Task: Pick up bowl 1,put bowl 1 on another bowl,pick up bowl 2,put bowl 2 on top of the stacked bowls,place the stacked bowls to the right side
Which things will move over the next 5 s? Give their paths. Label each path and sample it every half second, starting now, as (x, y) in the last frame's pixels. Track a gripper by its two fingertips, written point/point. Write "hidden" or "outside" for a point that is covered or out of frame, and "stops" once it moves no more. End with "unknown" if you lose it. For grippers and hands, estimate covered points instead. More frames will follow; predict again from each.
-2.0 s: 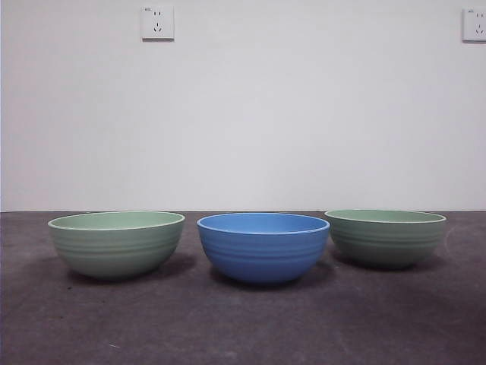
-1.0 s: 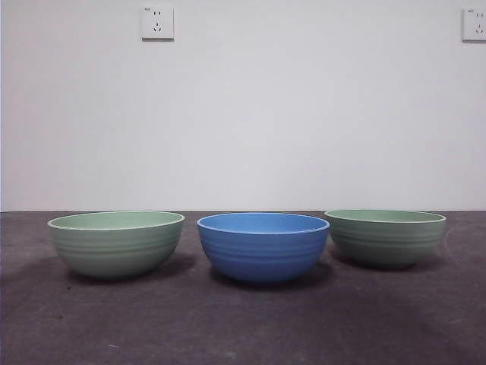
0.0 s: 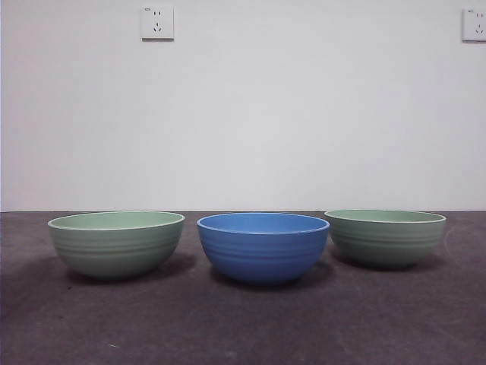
green bowl: (386, 239) (386, 239) (386, 239) (386, 239) (386, 239) (386, 239) (386, 239) (382, 234) (378, 194) (323, 155) (288, 175)
right gripper: outside outside outside outside (414, 114)/(484, 145) (401, 192)/(470, 211) (407, 225)/(450, 238) (426, 230)/(436, 231) (422, 192)/(431, 193) (366, 154)/(374, 155) (332, 175)/(340, 174)

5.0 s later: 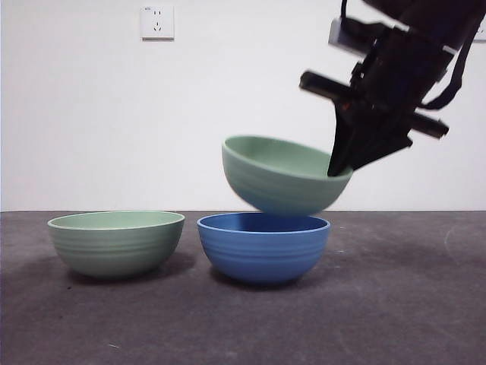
green bowl: (287, 176) (259, 189) (270, 213) (264, 231) stops
green bowl: (116, 245) (116, 245) (116, 245) (116, 245) (116, 245) (116, 245) (116, 245) (116, 245) (116, 241) (133, 203) (193, 138)
left gripper: outside outside outside outside (40, 94)/(0, 114) (71, 147)/(14, 167) (95, 205)/(30, 220) (75, 224)/(40, 232) (67, 226)/(55, 228) (87, 194)/(80, 193) (147, 133)/(140, 132)
right gripper: (330, 176)/(339, 175) (303, 189)/(312, 188) (315, 211)/(323, 210) (299, 208)/(325, 214) (304, 139)/(337, 150) (342, 55)/(380, 73) (385, 12)/(422, 35) (393, 6)/(430, 30) (393, 6)/(430, 30) (393, 7)/(431, 30) (396, 9)/(434, 32)

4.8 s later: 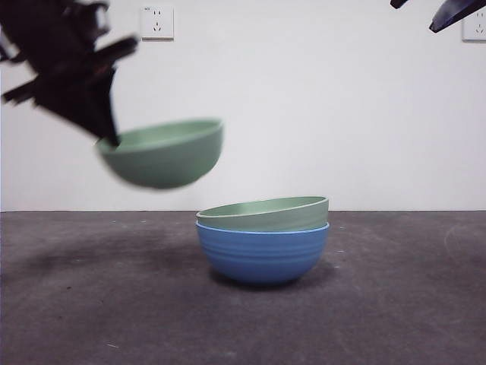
green bowl: (264, 231) (264, 231) (266, 233) (266, 234) (267, 234) (267, 234) (267, 234) (275, 205) (300, 181) (380, 209) (378, 220)
green bowl: (160, 154) (232, 119) (268, 201) (268, 206) (267, 207) (267, 207) (269, 207) (278, 183) (303, 163) (381, 188) (379, 203)
blue bowl: (263, 250) (263, 250) (265, 249) (266, 250) (267, 250) (267, 250) (267, 250) (274, 220) (297, 195) (379, 221) (378, 233)
left gripper: (115, 145)/(109, 144) (185, 117)/(178, 117) (217, 197)/(211, 195) (228, 167)/(204, 174) outside outside outside outside outside outside outside
right gripper: (395, 8)/(432, 31) (398, 11)/(436, 33) (399, 12)/(438, 35) (399, 13)/(438, 36) (346, 82)/(400, 108) (298, 176)/(364, 208) (303, 203)/(346, 243) (314, 186)/(344, 215) (339, 172)/(359, 189) (416, 199)/(436, 206) (411, 209)/(438, 225)

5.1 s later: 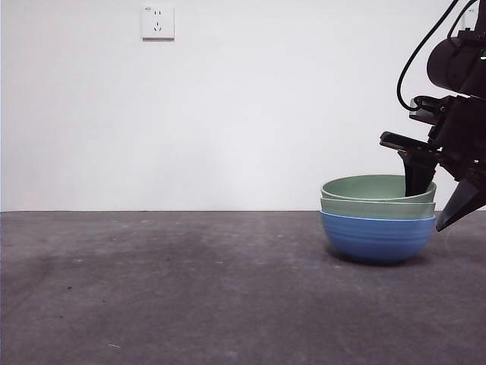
right gripper: (409, 211)/(437, 230) (419, 165)/(453, 176) outside outside outside outside outside outside outside outside outside

